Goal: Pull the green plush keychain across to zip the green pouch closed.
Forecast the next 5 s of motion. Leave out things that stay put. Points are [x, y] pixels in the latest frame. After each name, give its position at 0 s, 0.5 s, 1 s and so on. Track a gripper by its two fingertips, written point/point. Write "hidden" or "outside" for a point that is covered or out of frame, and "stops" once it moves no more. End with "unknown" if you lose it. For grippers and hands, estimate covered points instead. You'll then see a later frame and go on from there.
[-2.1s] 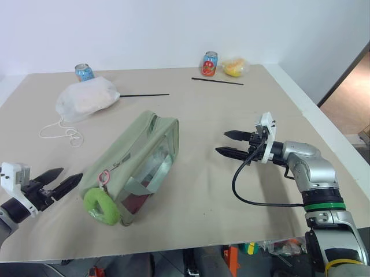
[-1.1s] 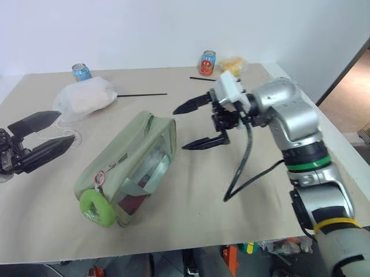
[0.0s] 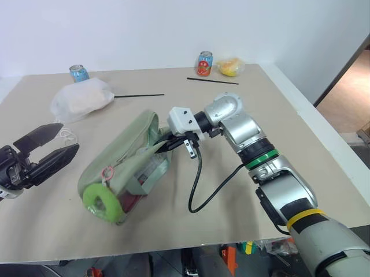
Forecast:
green zippered pouch: [127, 165] [157, 143] [152, 133] [146, 137] [146, 137] [146, 137] [145, 139] [145, 140] stops
green plush ring keychain: [102, 202] [105, 128] [98, 124] [89, 135] [87, 136] [86, 134] [87, 137] [86, 138] [85, 137] [85, 141] [83, 141]
left gripper: [64, 123]/[79, 145] [73, 136]/[88, 152] [76, 136]/[92, 152] [75, 135]/[90, 151] [70, 136]/[84, 151] [94, 140]/[105, 163] [81, 142]/[93, 160] [76, 143]/[90, 157] [84, 141]/[99, 155] [83, 140]/[98, 152] [82, 139]/[93, 146]
right gripper: [153, 145]/[155, 152] [182, 121]/[177, 129] [172, 117]/[169, 132] [169, 119]/[167, 139] [200, 108]/[199, 129] [195, 118]/[193, 139] [193, 129]/[190, 142] [190, 138]/[187, 144] stops

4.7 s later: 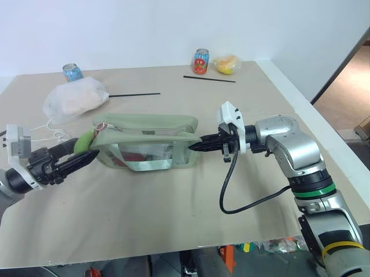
green plush ring keychain: [84, 143] [82, 141] [95, 133] [113, 124] [123, 120] [124, 120] [124, 119] [126, 117] stops
left gripper: [83, 139]/[99, 151] [82, 140]/[89, 142] [86, 131]/[93, 136] [92, 120]/[99, 131] [94, 126]/[101, 138] [98, 136]/[104, 144] [101, 143]/[106, 146] [103, 143]/[109, 146] stops
right gripper: [191, 141]/[188, 147] [191, 141]/[188, 147] [190, 141]/[187, 147] [189, 141]/[187, 148] [189, 141]/[186, 148] [190, 142]/[187, 148] [191, 140]/[190, 151] [201, 122]/[201, 145] [171, 112]/[172, 140] [140, 103]/[142, 136] [128, 104]/[130, 129]

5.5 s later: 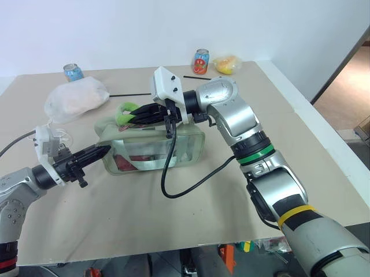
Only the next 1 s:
right gripper: [129, 113]/[128, 121] [155, 122]/[154, 130] [186, 135]/[186, 141]

